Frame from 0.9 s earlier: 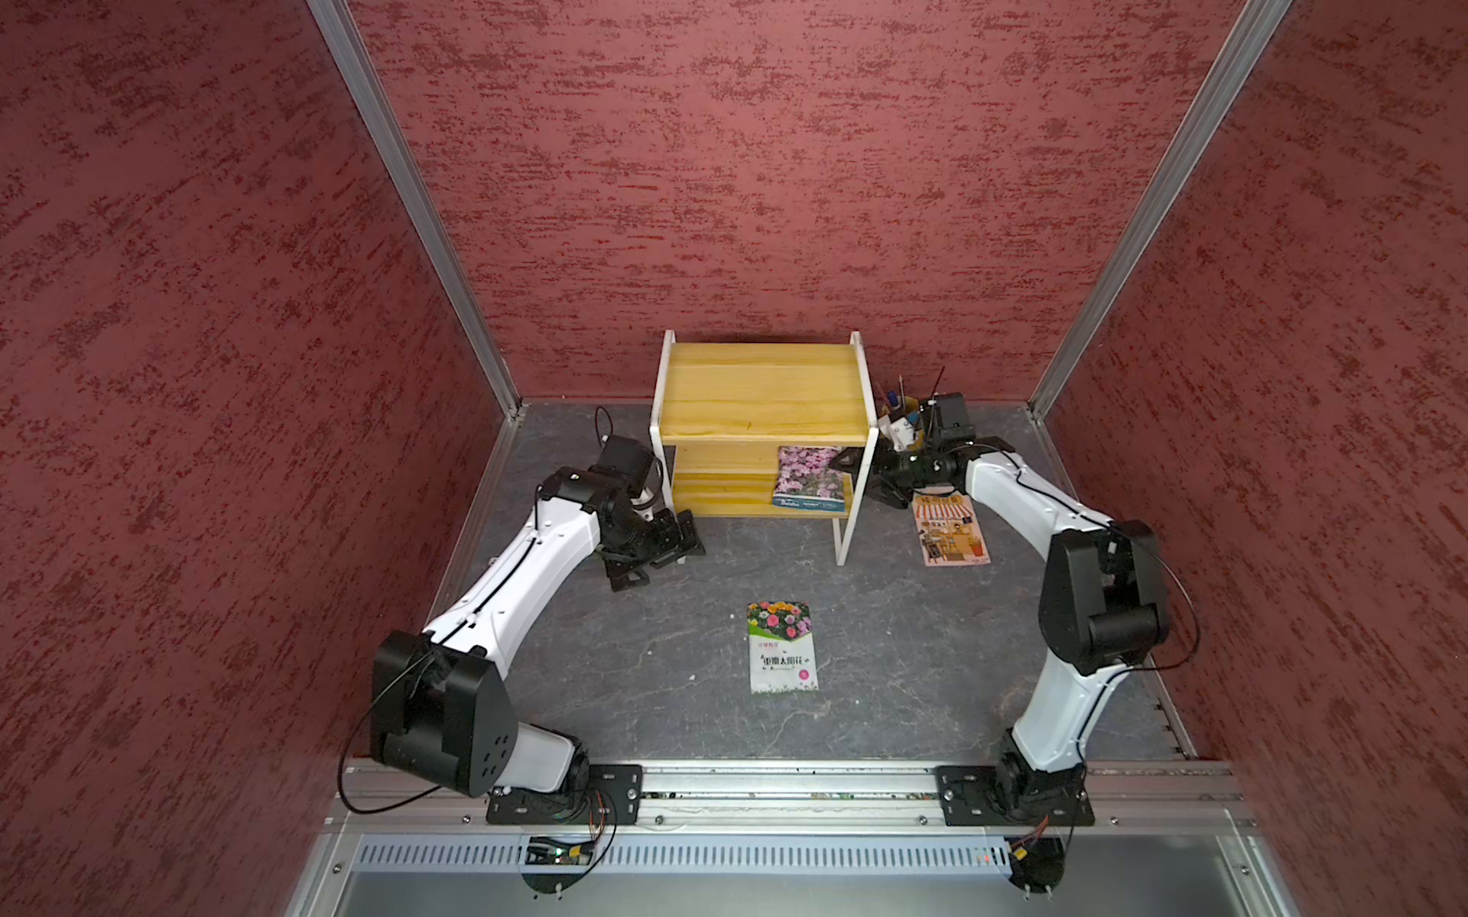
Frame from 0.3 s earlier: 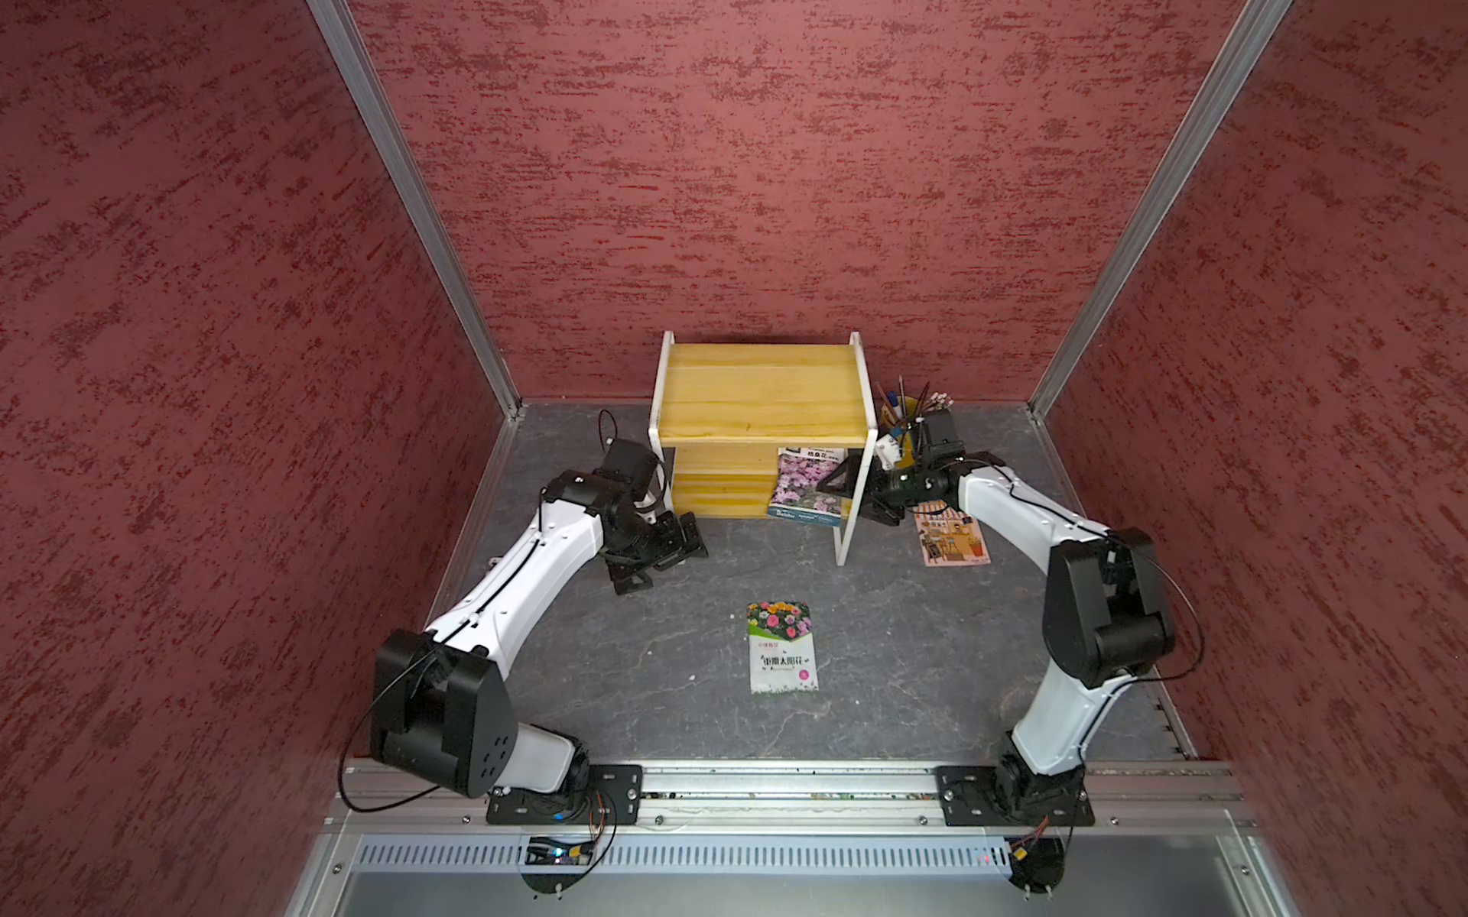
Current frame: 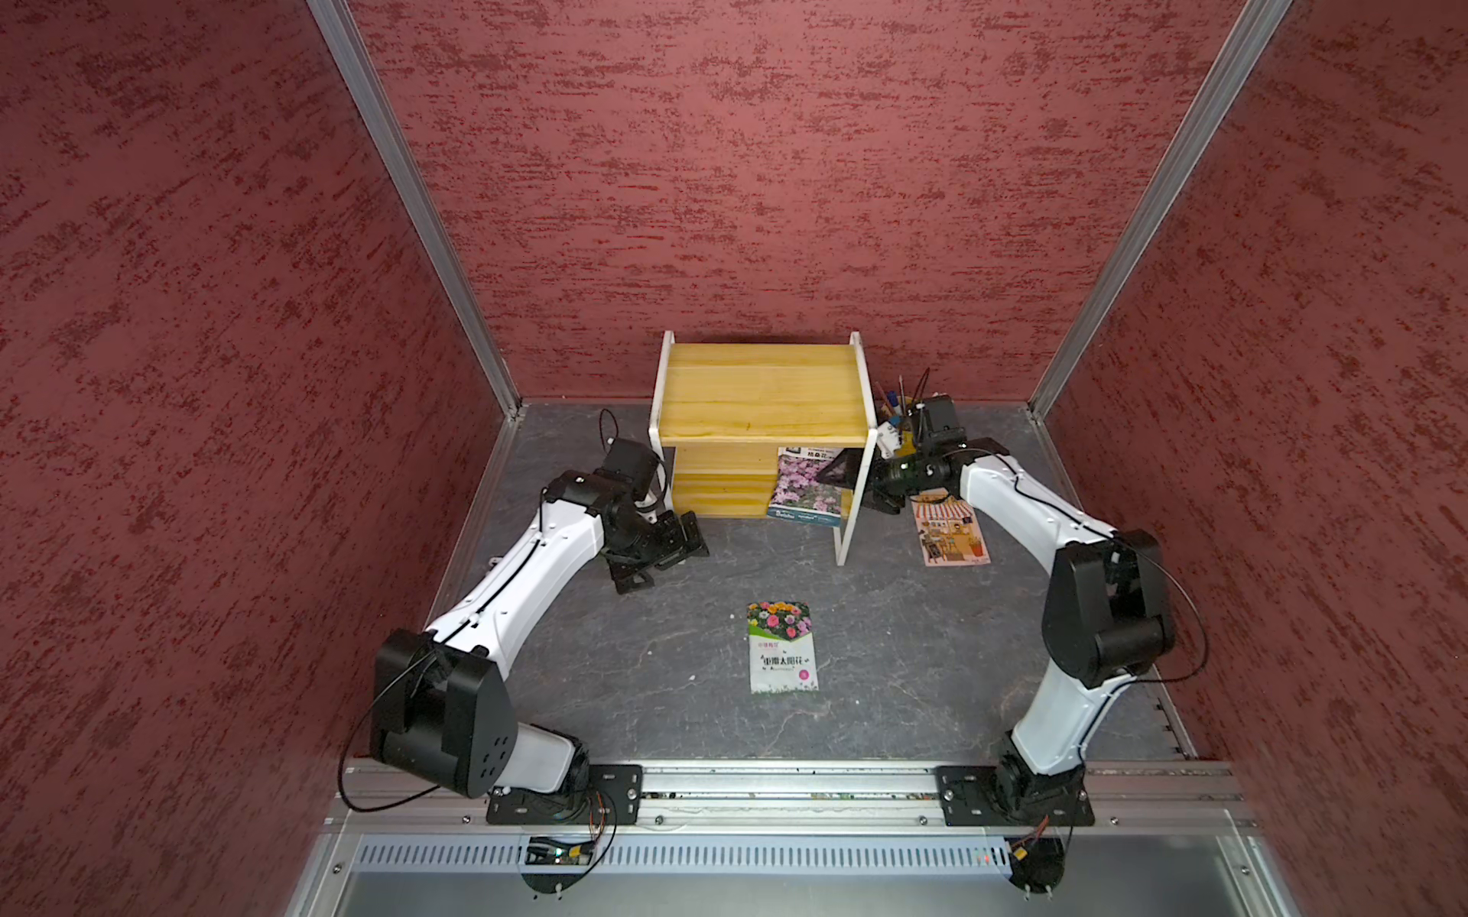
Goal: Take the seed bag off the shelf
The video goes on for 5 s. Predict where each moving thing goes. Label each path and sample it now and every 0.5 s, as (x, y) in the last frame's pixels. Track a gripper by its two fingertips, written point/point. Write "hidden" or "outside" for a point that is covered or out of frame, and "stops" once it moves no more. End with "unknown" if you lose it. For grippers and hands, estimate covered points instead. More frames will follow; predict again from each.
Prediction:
seed bag with pink flowers: (807, 481) (805, 481) (791, 487) (789, 488) (789, 488) (789, 485) (789, 482) (778, 475) (768, 469) (760, 466) (766, 493)
robot's right gripper: (818, 477)/(850, 497) (814, 476)/(846, 495) (798, 482)/(830, 499) (805, 465)/(835, 486) (887, 483)/(918, 514) (834, 557)/(863, 589) (795, 497)/(819, 525) (783, 500)/(797, 517) (777, 491)/(783, 499) (772, 486)/(772, 486) (779, 519)/(780, 519)

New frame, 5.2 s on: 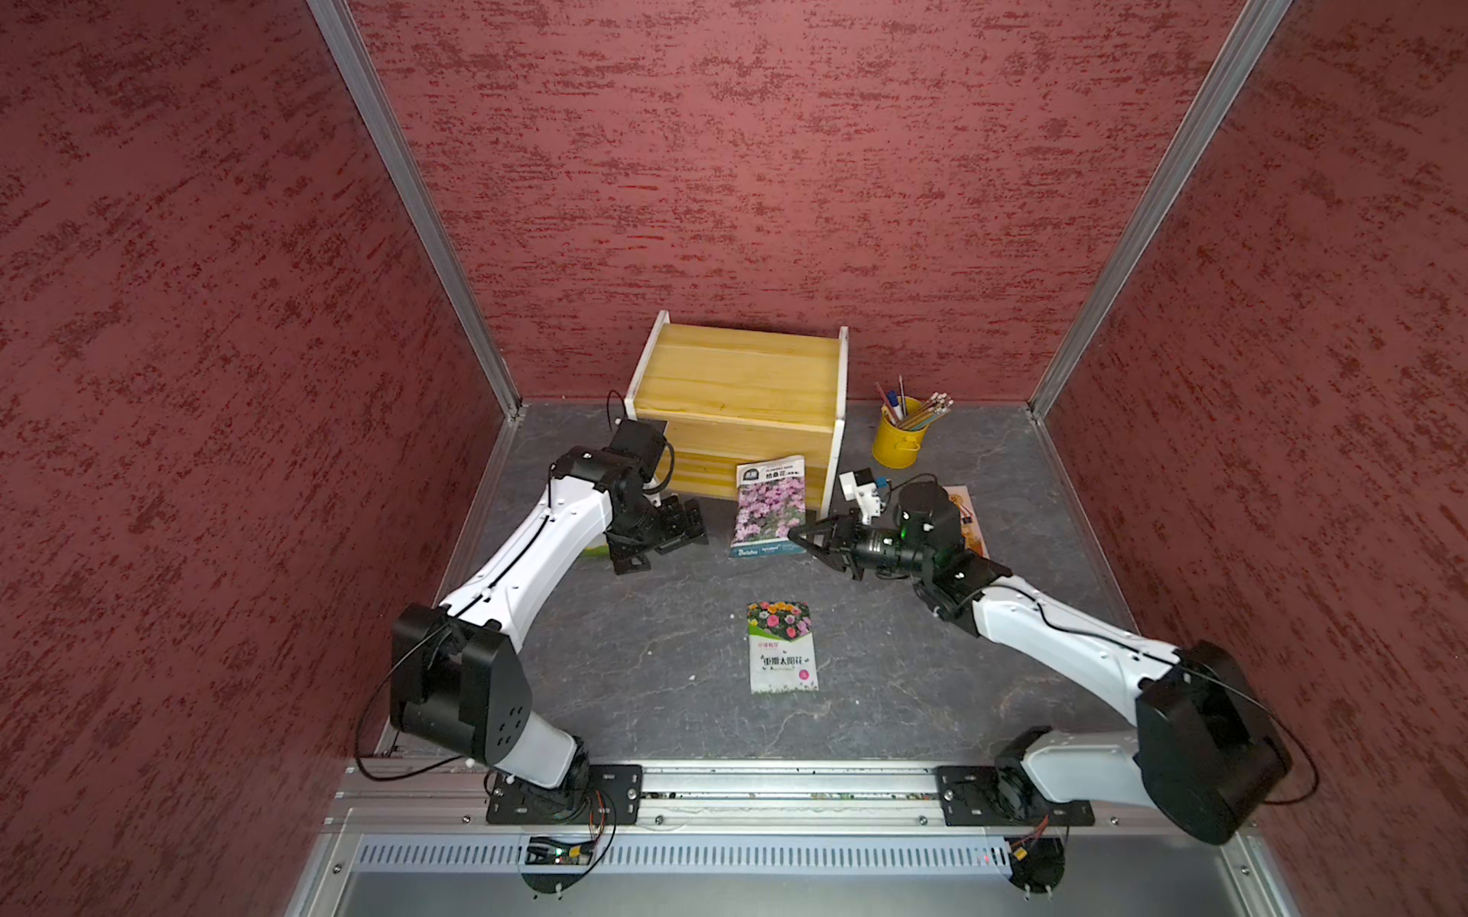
seed bag with pink flowers: (771, 507) (821, 610) (853, 597) (862, 607) stops
robot's left gripper: (651, 565)/(706, 542) (648, 570)/(703, 546) (630, 574)/(688, 552) (571, 585)/(630, 557) (522, 575)/(577, 540) (525, 588)/(577, 563) (536, 525)/(588, 512) (553, 515)/(603, 505) (553, 510)/(604, 500) (581, 511)/(634, 510) (581, 511)/(634, 509)
robot's right gripper: (789, 535)/(789, 535) (846, 632)/(846, 633) (881, 619)/(881, 620) (890, 616)/(932, 641) (927, 564)/(978, 591) (943, 547)/(996, 558) (946, 517)/(999, 525) (953, 523)/(1007, 529) (932, 531)/(983, 533) (931, 513)/(982, 513) (930, 513)/(981, 513)

